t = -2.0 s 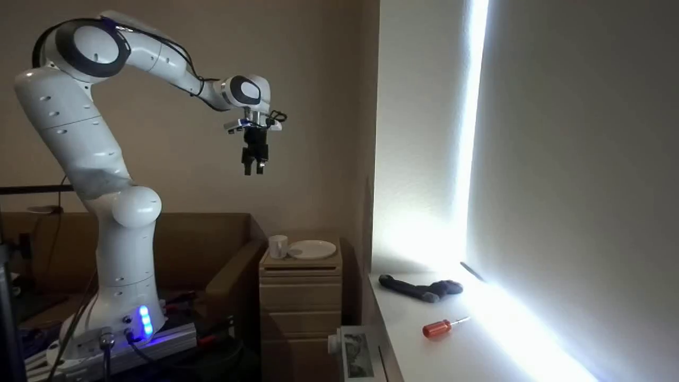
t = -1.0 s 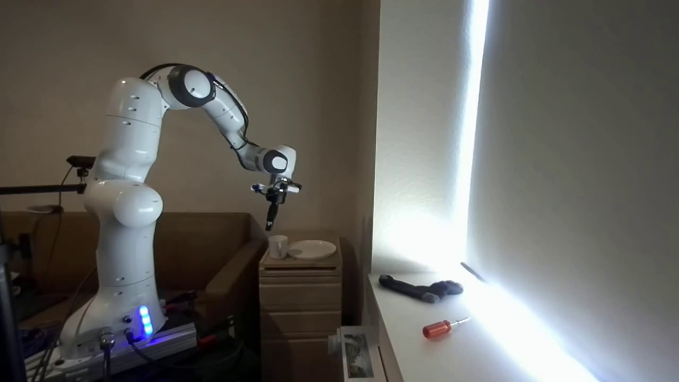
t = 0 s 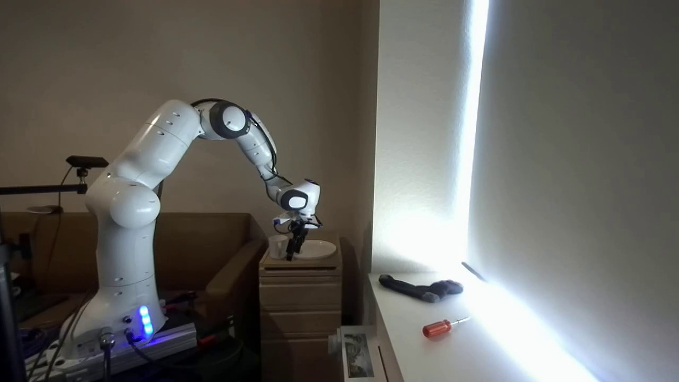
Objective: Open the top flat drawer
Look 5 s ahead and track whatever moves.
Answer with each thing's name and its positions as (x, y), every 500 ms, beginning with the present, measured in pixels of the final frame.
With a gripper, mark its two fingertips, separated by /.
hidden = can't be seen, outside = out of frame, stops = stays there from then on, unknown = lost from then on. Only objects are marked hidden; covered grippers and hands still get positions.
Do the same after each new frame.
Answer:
gripper: (290, 261)/(297, 253) (295, 261)/(301, 252) (304, 268)/(307, 256) (306, 279)/(308, 268) (302, 279)/(304, 268) stops

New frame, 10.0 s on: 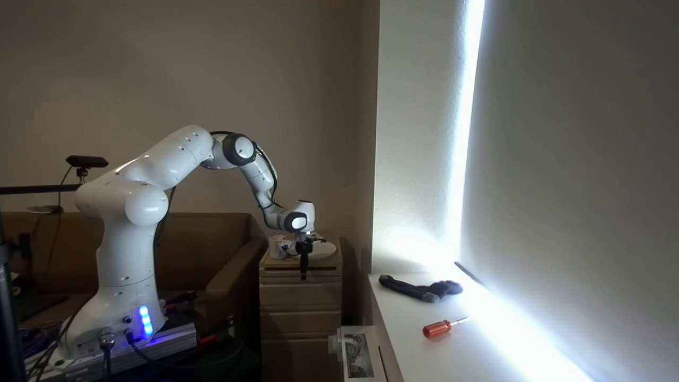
flat wooden drawer: (300, 272) (300, 275) (299, 278) (299, 278) (299, 278) (299, 278) (299, 278) (299, 278) (298, 280) (298, 283) (297, 287)
gripper: (305, 280)/(305, 272) (310, 286)/(311, 282) (328, 297)/(330, 293) (329, 267)/(329, 262) (310, 265)/(305, 258) (307, 267)/(302, 260) (294, 280)/(290, 274) (296, 284)/(292, 278) (297, 288)/(295, 283) (296, 293)/(296, 289) (295, 298)/(296, 296)

